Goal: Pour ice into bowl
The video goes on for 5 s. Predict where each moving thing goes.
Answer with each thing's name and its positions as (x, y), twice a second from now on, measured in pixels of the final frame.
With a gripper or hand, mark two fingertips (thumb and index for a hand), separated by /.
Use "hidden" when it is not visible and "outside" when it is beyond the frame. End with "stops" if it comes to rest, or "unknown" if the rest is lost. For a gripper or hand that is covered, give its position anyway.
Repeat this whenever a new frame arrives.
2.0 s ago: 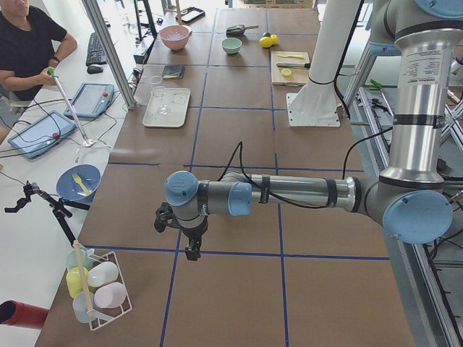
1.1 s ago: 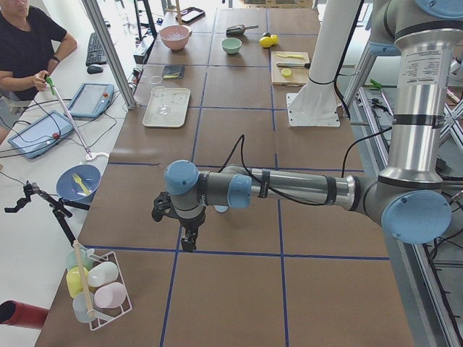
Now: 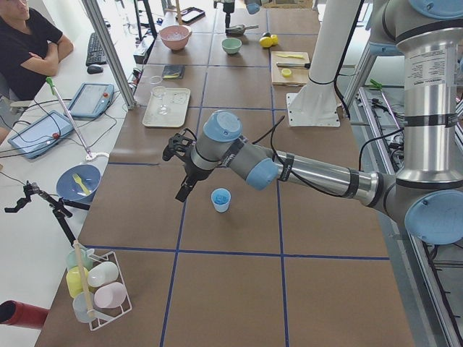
green bowl: (231, 46) (232, 46) (233, 46) (233, 47) (229, 51) (224, 56) (224, 65) (228, 77) (230, 81) (232, 83) (232, 90)
robot's left gripper: (180, 198)/(192, 178) (181, 194)/(192, 174) (180, 193)/(192, 173) (187, 194)/(197, 174) (212, 197)/(219, 176) (224, 195)/(227, 175) (231, 207)/(232, 187) (229, 211)/(230, 191) (220, 213)/(220, 194) (216, 211)/(217, 193) (214, 209)/(214, 193)
robot's right gripper: (228, 35)/(228, 31) (234, 43)/(233, 38) (234, 44)/(233, 42) (234, 44)/(234, 44) (231, 42)/(231, 42) (226, 50)/(227, 49) (226, 62)/(226, 62) (231, 73)/(232, 73) (234, 77)/(234, 77) (235, 78)/(235, 78) (235, 84)/(235, 83)

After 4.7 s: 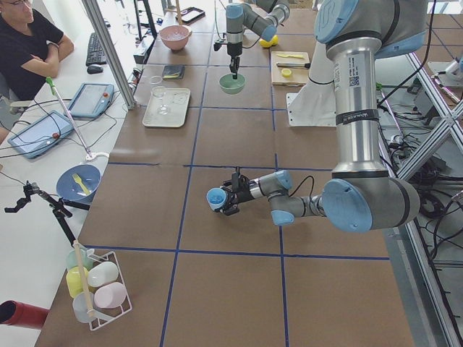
light blue cup: (216, 199) (213, 196) (209, 189) (205, 172) (204, 158) (206, 145) (210, 135) (216, 128) (218, 125) stops
green bowl: (232, 84) (231, 94) (231, 106) (230, 120) (228, 125) stops
robot's left gripper: (215, 210)/(215, 193) (213, 208)/(213, 193) (205, 200)/(206, 187) (199, 182)/(201, 170) (199, 168)/(203, 157) (198, 159)/(202, 150) (207, 142)/(211, 137) (213, 131)/(217, 132) (213, 124)/(216, 131) (212, 117)/(216, 128) (212, 116)/(215, 129)
robot's right gripper: (235, 80)/(236, 79) (236, 87)/(236, 87) (233, 102)/(233, 101) (232, 116)/(232, 115) (227, 118)/(228, 115) (218, 111)/(222, 103) (219, 92)/(222, 86) (220, 87)/(222, 81) stops

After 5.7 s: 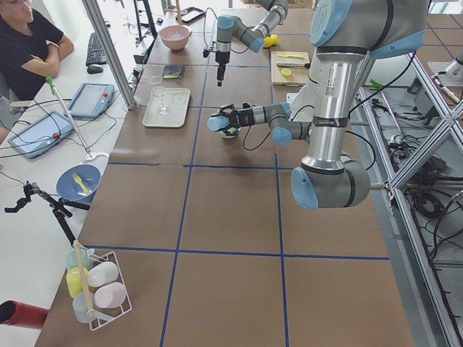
light blue cup: (217, 123) (218, 120) (218, 117) (219, 116) (221, 129) (222, 141) (222, 152) (218, 157) (213, 159) (209, 160) (209, 171)
robot's left gripper: (211, 117)/(214, 130) (211, 116)/(214, 130) (212, 109)/(214, 123) (213, 113)/(217, 124) (215, 128)/(220, 136) (216, 142)/(222, 145) (218, 159)/(223, 156) (215, 167)/(217, 160) (210, 170)/(211, 161) (207, 172)/(207, 162) (206, 184)/(206, 172)
robot's right gripper: (220, 87)/(222, 81) (220, 87)/(222, 81) (220, 87)/(222, 81) (220, 87)/(222, 81) (220, 87)/(222, 81) (220, 88)/(222, 82) (221, 90)/(223, 85) (223, 101)/(225, 94) (226, 114)/(228, 106) (231, 124)/(233, 115) (231, 122)/(231, 121)

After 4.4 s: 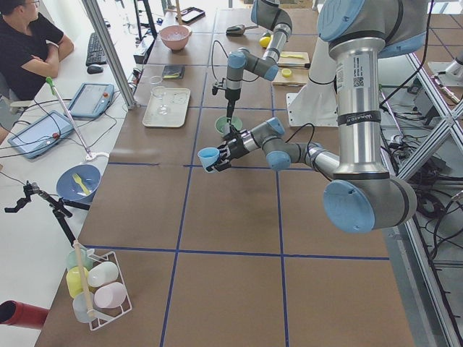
light blue cup: (209, 159) (209, 169) (209, 178) (212, 184) (215, 189) (219, 194) stops
green bowl: (228, 127) (227, 125) (224, 119) (220, 100) (216, 83) (216, 69) (221, 61) (227, 55) (233, 48) (235, 47) (237, 46)
hand on the left: (56, 47)/(51, 44) (56, 47)/(51, 44) (56, 47)/(51, 44) (56, 47)/(51, 44) (56, 47)/(51, 44) (56, 47)/(51, 44) (61, 46)/(61, 45) (67, 44)/(74, 47) (74, 43)/(86, 48) stops
robot's left gripper: (207, 171)/(207, 161) (206, 182)/(206, 170) (206, 188)/(205, 176) (206, 193)/(205, 181) (213, 200)/(212, 188) (217, 205)/(215, 191) (220, 201)/(219, 184) (218, 184)/(219, 167) (209, 177)/(212, 161) (202, 175)/(207, 160) (198, 177)/(204, 162)
robot's right gripper: (230, 124)/(232, 115) (231, 123)/(231, 120) (225, 117)/(225, 116) (220, 97)/(220, 97) (218, 78)/(218, 77) (217, 65)/(217, 65) (218, 59)/(218, 59) (223, 54)/(223, 54) (232, 46)/(232, 46) (237, 43)/(237, 42) (236, 41)/(235, 39)

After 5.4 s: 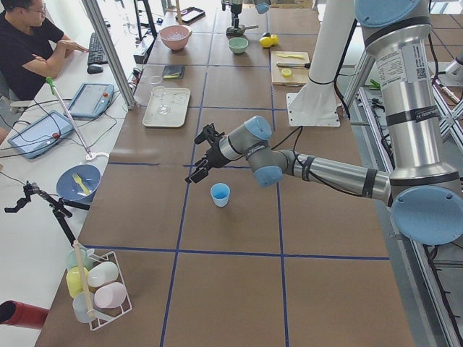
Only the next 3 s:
hand on the left: (74, 44)/(88, 51) (67, 43)/(73, 46) (59, 43)/(58, 42) (52, 42)/(46, 39) (54, 44)/(48, 41) stops
robot's left gripper: (187, 181)/(196, 167) (167, 190)/(181, 178) (176, 223)/(191, 203) (197, 253)/(210, 230) (206, 253)/(213, 228) (205, 247)/(211, 221) (205, 246)/(210, 220)
robot's right gripper: (235, 34)/(233, 28) (232, 15)/(229, 8) (236, 3)/outside (234, 4)/outside (231, 6)/(229, 1) stops

